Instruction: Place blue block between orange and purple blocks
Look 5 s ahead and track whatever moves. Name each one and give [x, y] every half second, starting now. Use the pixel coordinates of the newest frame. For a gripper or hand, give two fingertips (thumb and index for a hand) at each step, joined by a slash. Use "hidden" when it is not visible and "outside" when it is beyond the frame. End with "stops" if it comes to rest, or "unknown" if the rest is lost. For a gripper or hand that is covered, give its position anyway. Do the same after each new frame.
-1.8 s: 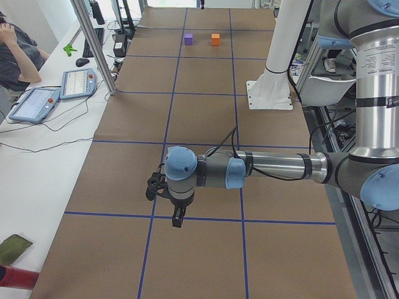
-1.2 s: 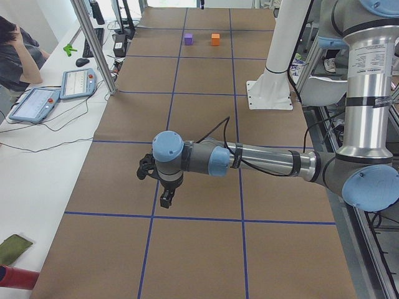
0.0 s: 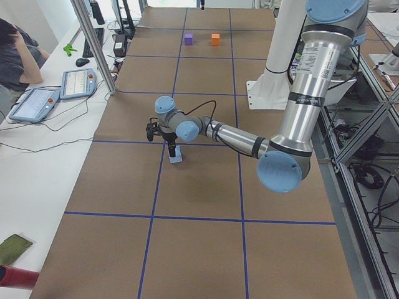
light blue block: [175, 154] [175, 153] [176, 151] [177, 152] [177, 152] [175, 145] [172, 136] [181, 121] [190, 105] [196, 93] [196, 93]
robot's left gripper: [173, 157]/[173, 143] [174, 157]/[174, 143] [175, 151]/[175, 137] [174, 157]/[175, 144] [175, 157]/[176, 145] [177, 158]/[178, 147] [174, 141]/[175, 133] [187, 107]/[187, 101] [199, 93]/[199, 88] [196, 92]/[197, 83] [188, 99]/[190, 88]
robot's right gripper: [204, 10]/[203, 5] [204, 10]/[203, 5] [204, 10]/[203, 5] [204, 11]/[203, 6] [204, 11]/[203, 6] [204, 11]/[203, 6] [204, 11]/[203, 6] [203, 12]/[201, 7] [203, 12]/[201, 7] [202, 13]/[200, 8] [195, 18]/[192, 14]

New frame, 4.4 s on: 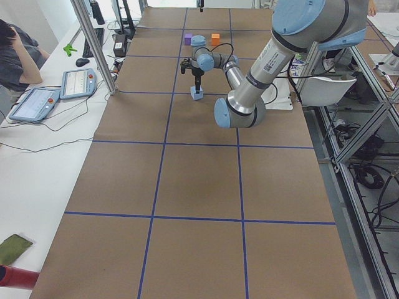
light blue block: [196, 93] [196, 93] [196, 92] [196, 92] [196, 92] [196, 92] [196, 92] [196, 91] [193, 85] [190, 78] [190, 52]
hand on the left: [7, 36]/[11, 27] [6, 37]/[9, 28] [5, 37]/[8, 29] [3, 36]/[5, 28] [1, 32]/[3, 26] [7, 31]/[12, 27] [14, 30]/[21, 27] [19, 29]/[29, 28] [20, 35]/[28, 30] [21, 40]/[27, 31] [7, 28]/[14, 22]
robot's left gripper: [197, 94]/[198, 85] [190, 94]/[191, 84] [180, 121]/[185, 109] [165, 168]/[175, 153] [161, 224]/[171, 201] [161, 228]/[172, 204] [161, 228]/[172, 204] [161, 228]/[172, 204] [162, 228]/[172, 204] [170, 232]/[177, 207] [173, 230]/[179, 205]
robot's right gripper: [203, 12]/[201, 8] [197, 16]/[195, 12] [189, 33]/[188, 29] [191, 58]/[191, 52] [197, 76]/[195, 68] [199, 88]/[196, 79] [198, 93]/[194, 84] [197, 95]/[194, 86] [197, 94]/[195, 89] [189, 74]/[188, 69] [189, 48]/[189, 44]

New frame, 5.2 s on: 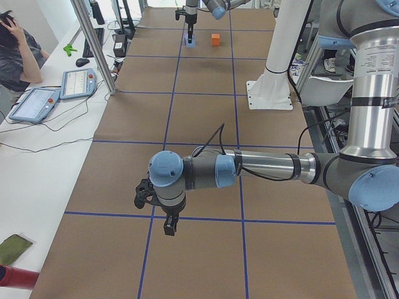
light blue block: [190, 40] [193, 40] [196, 39] [199, 39] stops
hand on the left: [1, 23]/[7, 17] [5, 24]/[11, 19] [9, 26]/[15, 20] [13, 27]/[19, 21] [16, 27]/[24, 25] [21, 27]/[28, 24] [25, 27]/[32, 23] [32, 30]/[38, 25] [53, 45]/[58, 40] [73, 61]/[78, 56] [81, 66]/[86, 61]
robot's right gripper: [192, 42]/[192, 38] [200, 35]/[200, 32] [200, 36]/[201, 33] [200, 39]/[201, 36] [200, 40]/[201, 36] [199, 29]/[199, 24] [203, 10]/[201, 4] [209, 5]/[207, 1] stops

